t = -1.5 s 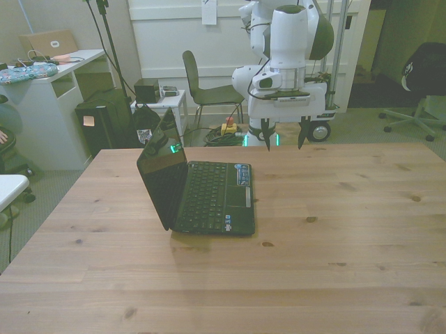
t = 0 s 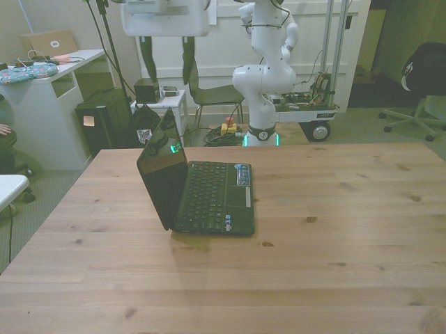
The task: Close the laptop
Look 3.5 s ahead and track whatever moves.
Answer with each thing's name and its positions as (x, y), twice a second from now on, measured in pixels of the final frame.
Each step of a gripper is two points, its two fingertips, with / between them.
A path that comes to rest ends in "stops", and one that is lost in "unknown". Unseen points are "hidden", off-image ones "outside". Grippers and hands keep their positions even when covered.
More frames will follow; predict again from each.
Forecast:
black laptop: (196, 185) (196, 185) (196, 185) (196, 185) (196, 185) (196, 185) (200, 185) (213, 193)
robot gripper: (155, 84)/(185, 84) (111, 104)/(138, 104) (108, 127)/(136, 127) (116, 145)/(143, 145) (125, 142)/(141, 142) (137, 148)/(140, 148) (156, 156)/(160, 156) (209, 163)/(212, 163)

